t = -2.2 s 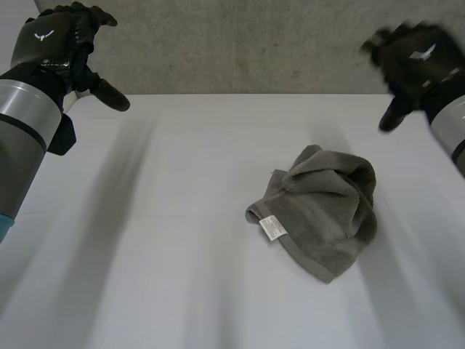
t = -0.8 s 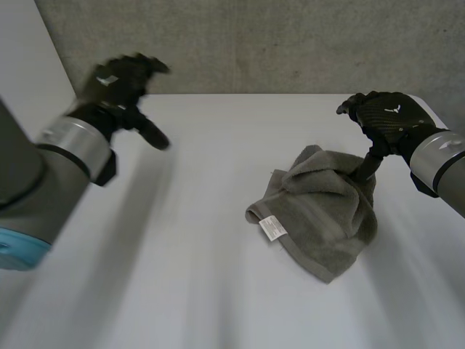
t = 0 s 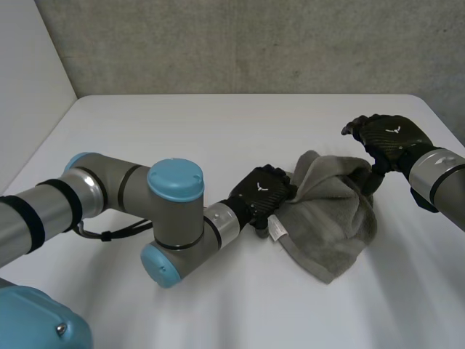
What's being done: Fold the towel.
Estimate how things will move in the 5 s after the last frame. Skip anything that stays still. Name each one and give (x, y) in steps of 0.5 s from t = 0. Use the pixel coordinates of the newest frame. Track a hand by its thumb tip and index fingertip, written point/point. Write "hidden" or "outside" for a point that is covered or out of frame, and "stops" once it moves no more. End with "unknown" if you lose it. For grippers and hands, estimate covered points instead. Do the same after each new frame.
gray towel: (323, 211) (323, 211) (323, 210) (323, 210) (308, 208) (242, 207) (215, 224) (215, 226) (241, 219) (280, 216) (280, 224)
left robot hand: (263, 234)/(294, 193) (266, 198)/(280, 169) (267, 204)/(281, 177) (269, 209)/(281, 185) (253, 208)/(264, 185) (178, 190)/(192, 161) (150, 217)/(173, 177) (159, 215)/(178, 173) (174, 213)/(191, 166) (211, 222)/(231, 173) (248, 222)/(269, 183)
right robot hand: (365, 193)/(343, 133) (365, 196)/(341, 137) (363, 198)/(340, 140) (362, 201)/(338, 144) (359, 204)/(335, 147) (341, 206)/(317, 147) (282, 208)/(255, 150) (247, 191)/(223, 145) (289, 187)/(278, 168) (350, 221)/(333, 201) (346, 257)/(323, 239)

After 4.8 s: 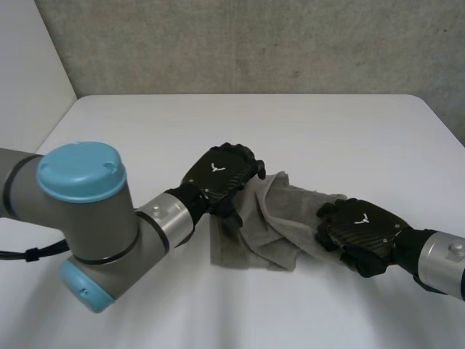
gray towel: (280, 224) (281, 225) (286, 226) (277, 226) (262, 226) (239, 195) (202, 101) (240, 198) (242, 197) (252, 193) (254, 195)
left robot hand: (239, 225)/(262, 177) (262, 218)/(279, 192) (262, 224)/(276, 207) (220, 226)/(232, 207) (188, 223)/(198, 205) (157, 186)/(167, 165) (117, 81)/(127, 56) (168, 235)/(178, 215) (149, 235)/(156, 213) (125, 218)/(130, 197) (118, 213)/(124, 192)
right robot hand: (343, 257)/(320, 238) (350, 257)/(327, 239) (350, 248)/(321, 207) (341, 260)/(307, 207) (340, 252)/(310, 210) (332, 173)/(316, 159) (372, 47)/(362, 38) (361, 204)/(353, 192) (371, 204)/(362, 192) (389, 201)/(379, 189) (395, 198)/(386, 185)

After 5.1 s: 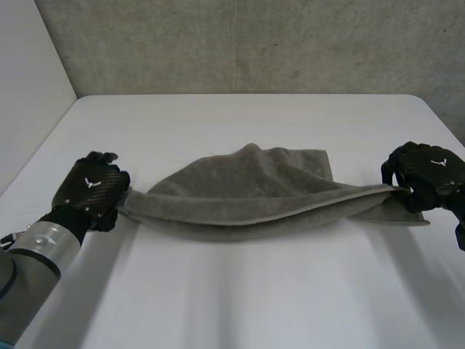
gray towel: (254, 196) (247, 154) (265, 116) (240, 204) (235, 222) (235, 222) (237, 211) (240, 193) (237, 196) stops
left robot hand: (117, 212)/(124, 191) (107, 119)/(116, 97) (113, 103)/(121, 81) (95, 190)/(104, 169) (102, 229)/(116, 215) (102, 244)/(110, 231) (97, 196)/(105, 186) (114, 167)/(121, 155) (121, 177)/(130, 144) (124, 191)/(133, 148) (125, 206)/(135, 156)
right robot hand: (396, 197)/(387, 184) (383, 106)/(374, 95) (387, 95)/(379, 75) (389, 180)/(380, 167) (373, 220)/(360, 208) (372, 224)/(361, 212) (369, 183)/(359, 171) (360, 154)/(351, 143) (357, 163)/(345, 150) (360, 184)/(348, 171) (364, 208)/(354, 194)

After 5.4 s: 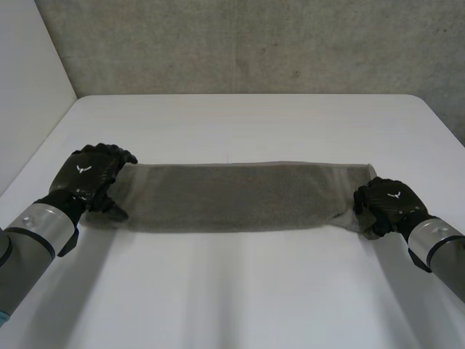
gray towel: (235, 197) (238, 198) (283, 202) (263, 205) (240, 207) (242, 207) (240, 206) (237, 206) (254, 213) (273, 223) (249, 228)
left robot hand: (126, 217)/(136, 162) (125, 217)/(135, 162) (121, 217)/(131, 160) (119, 213)/(129, 156) (143, 214)/(154, 159) (205, 223)/(220, 171) (197, 211)/(204, 163) (177, 216)/(182, 168) (158, 212)/(162, 160) (156, 206)/(160, 150) (170, 197)/(174, 133)
right robot hand: (368, 228)/(358, 212) (383, 218)/(376, 206) (443, 161)/(436, 149) (298, 189)/(279, 161) (216, 230)/(187, 186) (310, 255)/(280, 197) (317, 240)/(299, 206) (315, 237)/(301, 212) (337, 236)/(327, 217) (336, 220)/(322, 199) (238, 259)/(213, 223)

